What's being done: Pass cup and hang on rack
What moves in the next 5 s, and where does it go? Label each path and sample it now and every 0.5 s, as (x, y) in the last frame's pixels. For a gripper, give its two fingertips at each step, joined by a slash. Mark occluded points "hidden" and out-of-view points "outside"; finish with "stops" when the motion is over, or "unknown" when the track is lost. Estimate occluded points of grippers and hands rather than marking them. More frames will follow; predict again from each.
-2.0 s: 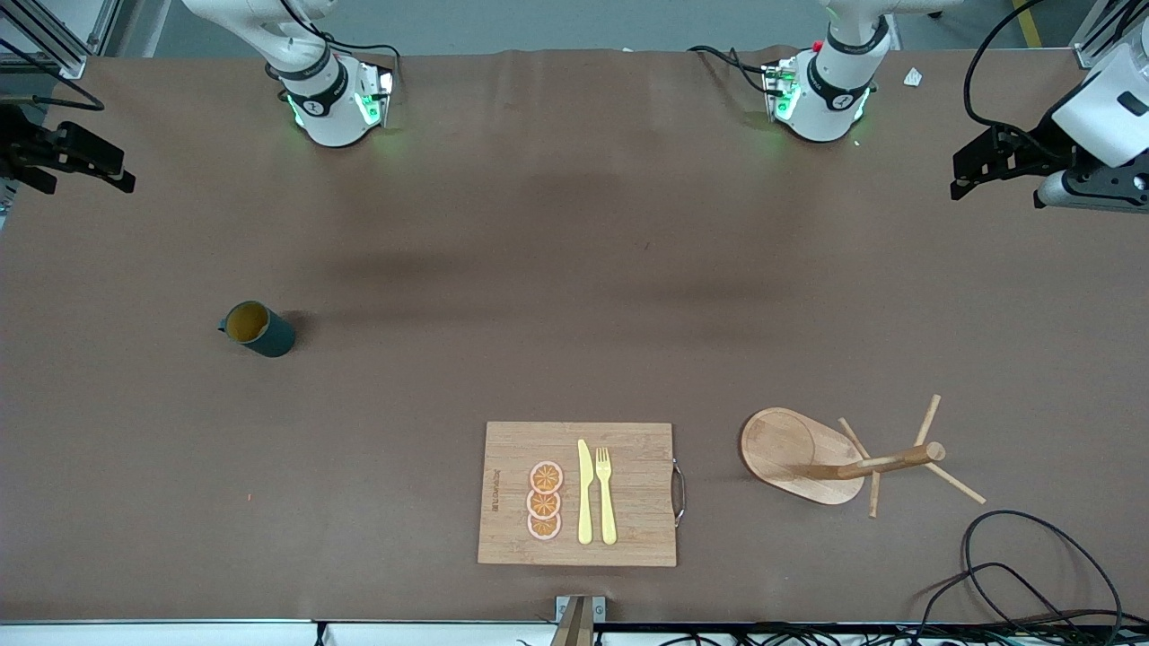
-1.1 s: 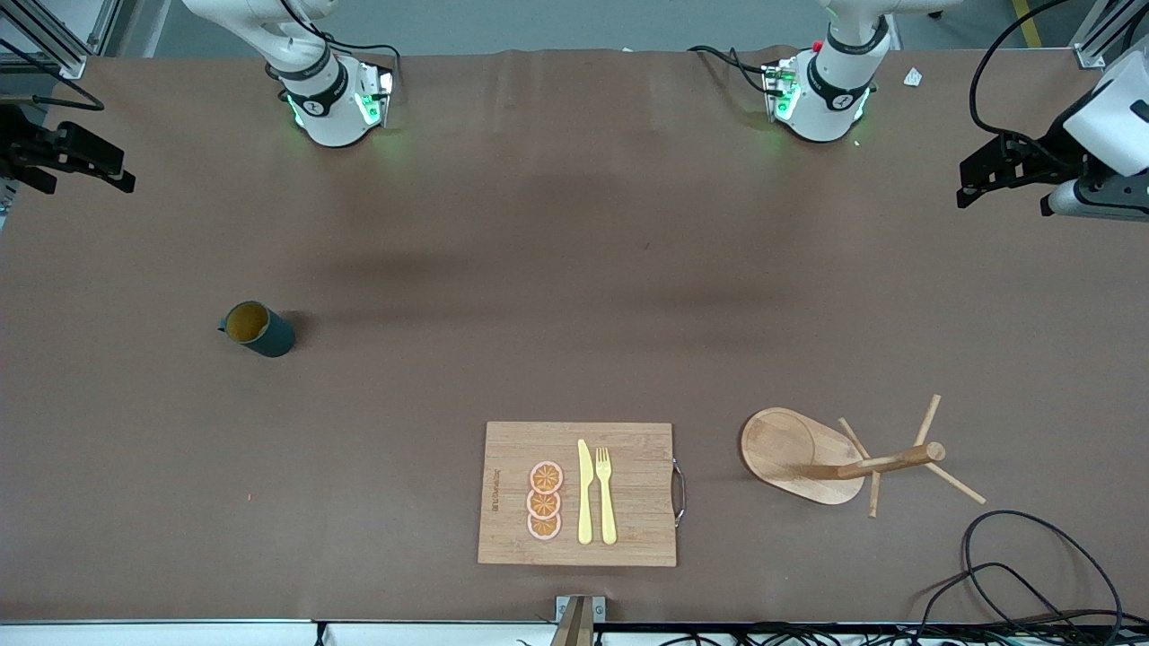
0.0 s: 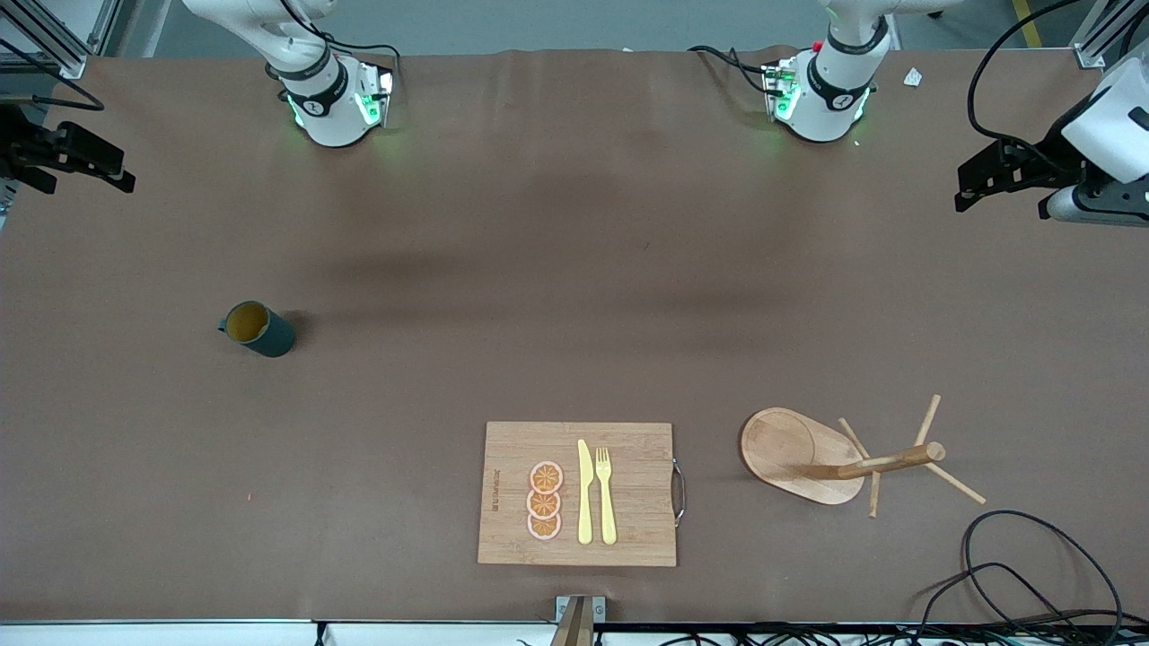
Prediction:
dark teal cup: (259, 328) (259, 328) (259, 328) (259, 328) (259, 328) (259, 328) (259, 328) (318, 310) (425, 295) (551, 281) (582, 282)
robot's left gripper: (960, 206)/(1037, 212) (959, 205)/(1036, 210) (956, 206)/(1032, 211) (956, 206)/(1032, 211) (959, 206)/(1034, 211) (969, 198)/(1046, 202) (973, 203)/(1051, 207) (979, 207)/(1057, 210) (987, 209)/(1065, 211) (988, 209)/(1066, 211) (958, 229)/(1032, 233)
robot's right gripper: (57, 187)/(130, 185) (54, 187)/(126, 186) (88, 256)/(153, 258) (131, 354)/(189, 340) (184, 351)/(233, 332) (199, 348)/(243, 328) (232, 338)/(241, 334) (274, 319)/(276, 318) (451, 265)/(453, 266) (535, 271)/(537, 272) (571, 280)/(574, 280)

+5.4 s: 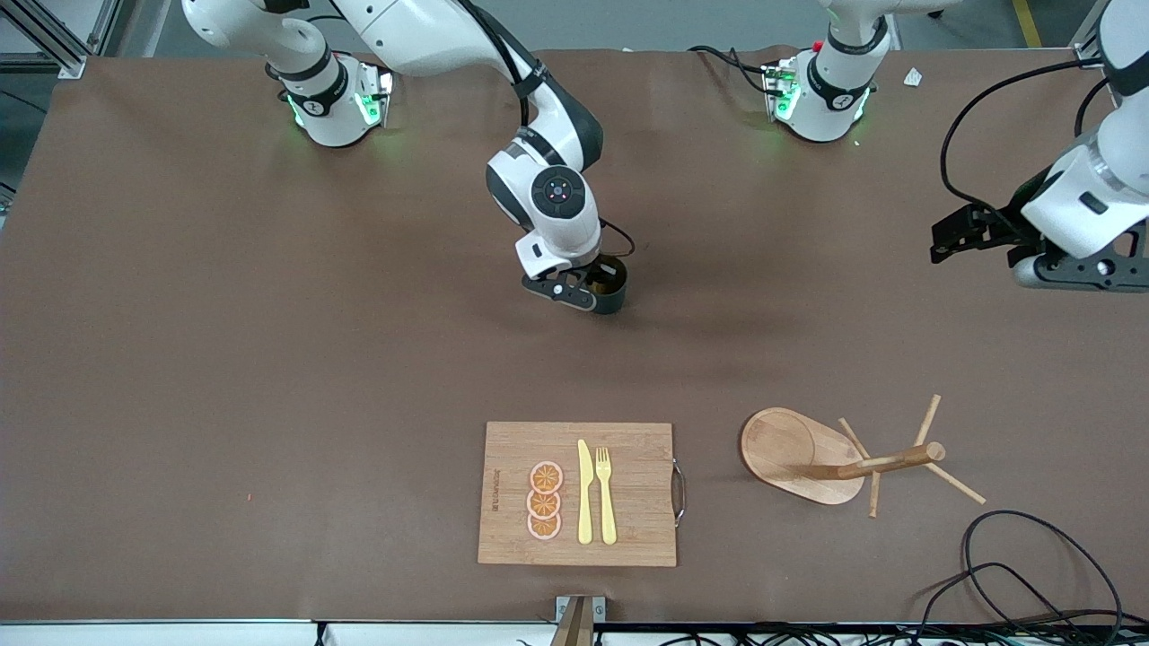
robot's left gripper: (937, 256)/(1009, 260) (878, 264)/(945, 269) (821, 256)/(885, 253) (744, 255)/(802, 238) (673, 242)/(722, 213) (610, 238)/(652, 203) (564, 240)/(599, 207) (555, 249)/(589, 222) (568, 263)/(596, 241) (576, 279)/(600, 259) (579, 287)/(594, 273)
robot's right gripper: (583, 276)/(590, 279) (561, 268)/(600, 281) (476, 270)/(529, 277) (285, 308)/(344, 309) (147, 301)/(212, 298) (66, 269)/(138, 267) (42, 257)/(118, 256) (58, 253)/(130, 255) (56, 233)/(125, 236) (60, 198)/(130, 198) (54, 186)/(126, 186)

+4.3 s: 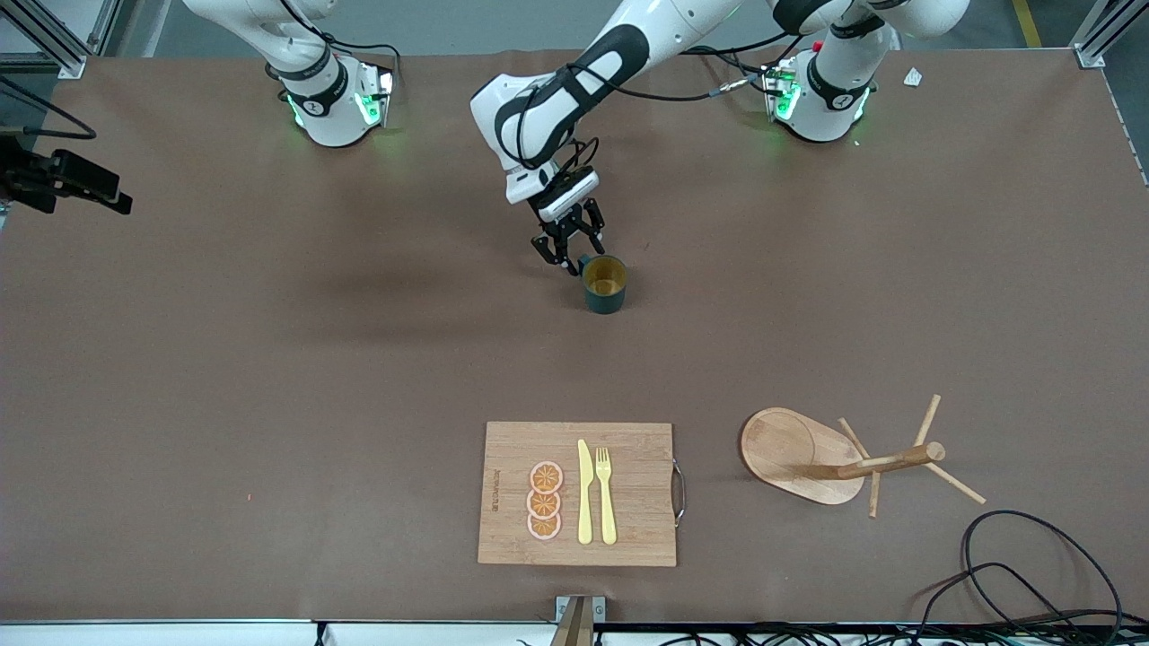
dark teal cup: (603, 284) (603, 288) (603, 292) (611, 296) (631, 294) (686, 311) (752, 337) (818, 362) (833, 387) (833, 411) (837, 429)
robot's left gripper: (576, 272)/(600, 252) (577, 287)/(596, 270) (582, 284)/(590, 277) (586, 290)/(593, 283) (600, 285)/(608, 276) (652, 279)/(660, 268) (732, 315)/(738, 303) (809, 345)/(812, 332) (856, 375)/(857, 362) (842, 400)/(841, 386) (851, 424)/(848, 410)
robot's right gripper: (56, 207)/(126, 208) (59, 191)/(130, 191) (40, 174)/(114, 176) (48, 169)/(122, 170) (51, 169)/(126, 170) stops

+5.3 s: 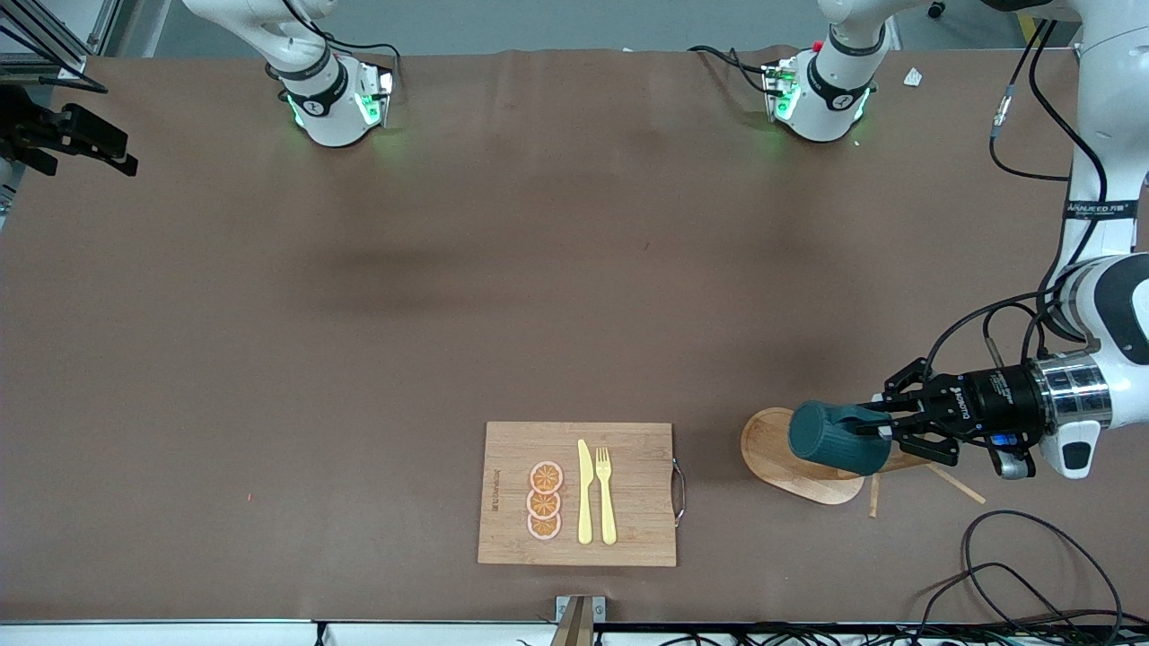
dark teal cup: (838, 438) (849, 444) (860, 451) (861, 454) (869, 458) (860, 463) stops
robot's left gripper: (857, 429)/(854, 414) (870, 437)/(866, 423) (882, 444)/(877, 430) (879, 447)/(875, 433) (888, 450)/(883, 436) (892, 454)/(883, 433) (917, 469)/(894, 412) (887, 407)/(898, 365) (884, 365)/(923, 333) (928, 329)/(993, 313) (976, 232)/(1057, 223)

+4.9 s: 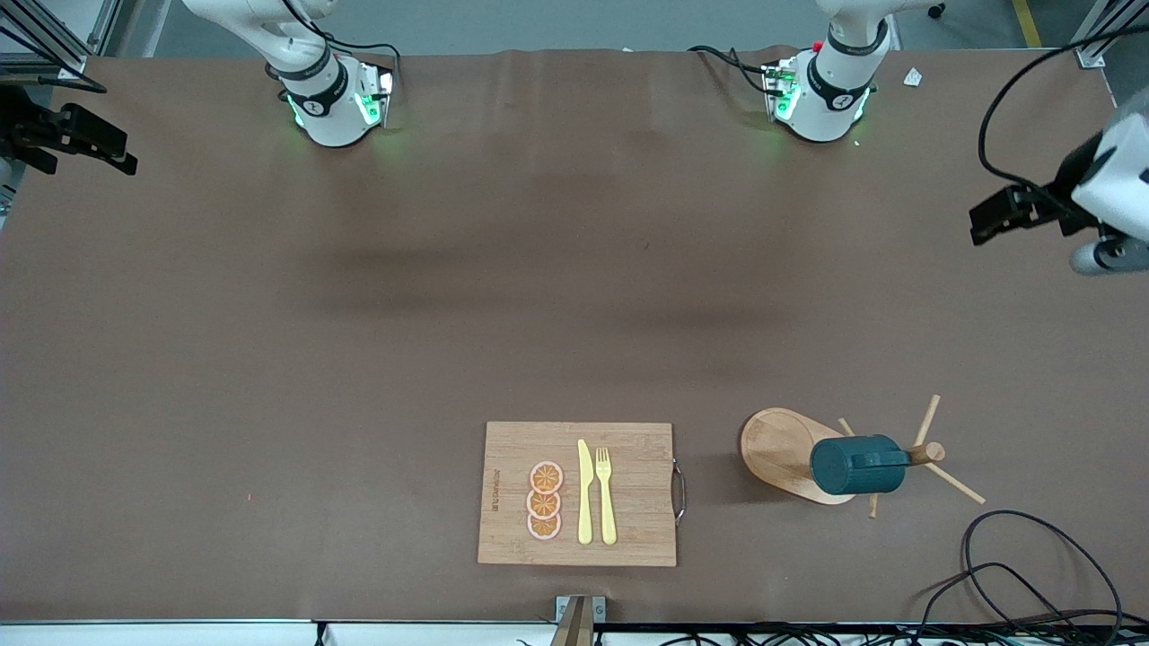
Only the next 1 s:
robot's left gripper: (978, 241)/(1059, 232) (950, 193)/(1029, 186) (938, 198)/(1014, 193)

